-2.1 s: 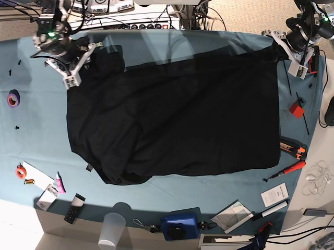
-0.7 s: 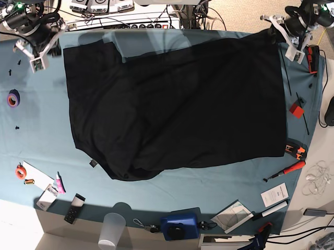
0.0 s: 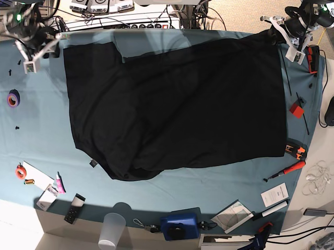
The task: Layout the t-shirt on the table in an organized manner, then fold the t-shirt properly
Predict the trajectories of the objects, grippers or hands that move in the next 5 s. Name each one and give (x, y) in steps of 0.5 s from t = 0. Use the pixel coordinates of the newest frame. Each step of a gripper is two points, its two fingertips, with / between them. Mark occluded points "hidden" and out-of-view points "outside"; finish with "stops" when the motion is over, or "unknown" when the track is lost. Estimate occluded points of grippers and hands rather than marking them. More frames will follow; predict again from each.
black t-shirt: (175, 106) (175, 106) (175, 106) (175, 106) (175, 106) (169, 95) (170, 101) (177, 109) (180, 112) stops
robot's left gripper: (270, 45)/(269, 45) (270, 45)/(269, 45) (270, 46)/(269, 46) (270, 47)/(269, 47) (270, 48)/(269, 47) (266, 40)/(265, 40) (267, 62)/(266, 61) (276, 85)/(275, 85) (281, 91)/(279, 91) (290, 100)/(276, 98) (287, 101)/(274, 98)
robot's right gripper: (61, 50)/(52, 51) (65, 50)/(57, 50) (74, 52)/(68, 52) (79, 50)/(74, 50) (80, 55)/(80, 56) (49, 49)/(48, 49) (46, 63)/(46, 63) (57, 91)/(57, 91) (65, 112)/(64, 112) (64, 120)/(56, 121) (59, 124)/(51, 124)

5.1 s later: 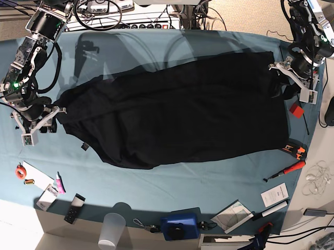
black t-shirt: (181, 113) (181, 113) (181, 113) (181, 113) (181, 113) (181, 113) (181, 114) (178, 111) (171, 99) (169, 93) (169, 92)
robot's left gripper: (287, 100)/(274, 98) (279, 84)/(270, 81) (297, 62)/(287, 59) (297, 63)/(287, 60) (298, 65)/(288, 63) (282, 61)/(267, 59) (275, 69)/(261, 72) (260, 60)/(259, 61) (267, 57)/(266, 57) (272, 55)/(271, 55) (277, 55)/(267, 54)
robot's right gripper: (58, 125)/(50, 125) (37, 129)/(31, 128) (55, 90)/(48, 89) (71, 91)/(64, 89) (73, 101)/(64, 99) (78, 101)/(69, 99) (78, 100)/(69, 99) (66, 96)/(65, 96) (56, 71)/(55, 71) (53, 60)/(52, 60) (52, 60)/(48, 59)

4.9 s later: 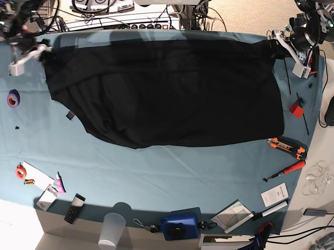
robot's left gripper: (277, 56)/(267, 55) (281, 55)/(270, 52) (295, 57)/(283, 55) (289, 62)/(272, 56) (293, 91)/(275, 86) (296, 104)/(277, 99) stops
robot's right gripper: (56, 57)/(51, 56) (27, 64)/(23, 62) (23, 73)/(18, 71) (21, 84)/(17, 82) (34, 116)/(29, 116) (83, 150)/(76, 152) (98, 129)/(96, 130) (72, 156)/(72, 156) (81, 149)/(74, 150) (105, 124)/(99, 128) (93, 131)/(92, 132)

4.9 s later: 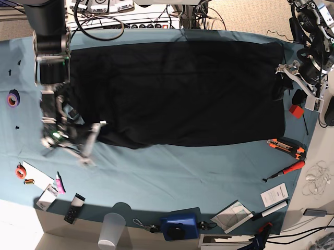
black t-shirt: (171, 93) (168, 98) (162, 102) (160, 104) (160, 104) (160, 104) (159, 104) (158, 105) (157, 107) (159, 104) (160, 104)
robot's left gripper: (295, 105)/(276, 101) (295, 105)/(276, 101) (294, 106)/(276, 101) (251, 101)/(233, 91) (249, 100)/(231, 90) stops
robot's right gripper: (99, 130)/(97, 130) (68, 149)/(66, 149) (52, 153)/(51, 152) (68, 122)/(67, 122) (72, 120)/(71, 120) (62, 136)/(55, 138) (78, 153)/(70, 155) (90, 140)/(89, 140) (86, 161)/(85, 161) (91, 114)/(90, 115) (79, 146)/(70, 150)

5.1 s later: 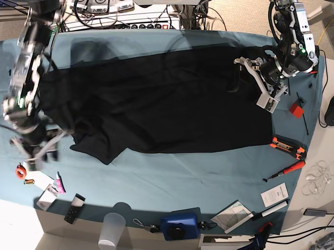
robot's left gripper: (248, 102)/(230, 92) (248, 102)/(230, 92) (248, 102)/(230, 92) (248, 104)/(230, 94) (249, 104)/(231, 95) (249, 104)/(230, 95) (248, 107)/(230, 97) (249, 107)/(230, 98) (249, 108)/(230, 99) (275, 141)/(257, 139) (267, 136)/(257, 137)
robot's right gripper: (66, 153)/(56, 155) (70, 143)/(63, 142) (89, 145)/(88, 145) (77, 178)/(77, 178) (83, 158)/(75, 159) (87, 150)/(80, 149) (108, 148)/(101, 147) (97, 165)/(97, 165) (90, 182)/(90, 182) (67, 181)/(66, 181) (67, 182)/(67, 182)

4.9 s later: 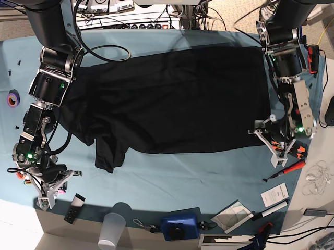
black t-shirt: (160, 104) (158, 103) (158, 103) (156, 99) (156, 99) (155, 100) (149, 106) (154, 123) (154, 128) (154, 117) (153, 105)
robot's left gripper: (270, 138)/(254, 139) (247, 140)/(246, 140) (256, 130)/(255, 130) (263, 117)/(263, 117) (263, 117)/(262, 117) (263, 117)/(262, 117) (262, 119)/(262, 118) (272, 148)/(271, 148) (270, 143)/(269, 143) (269, 119)/(268, 118) (267, 108)/(266, 107)
robot's right gripper: (67, 182)/(67, 182) (81, 185)/(81, 185) (63, 194)/(62, 194) (57, 192)/(57, 192) (100, 164)/(92, 164) (103, 149)/(103, 149) (90, 189)/(90, 189) (81, 208)/(80, 208) (68, 200)/(67, 200) (65, 170)/(65, 170) (61, 133)/(60, 133)

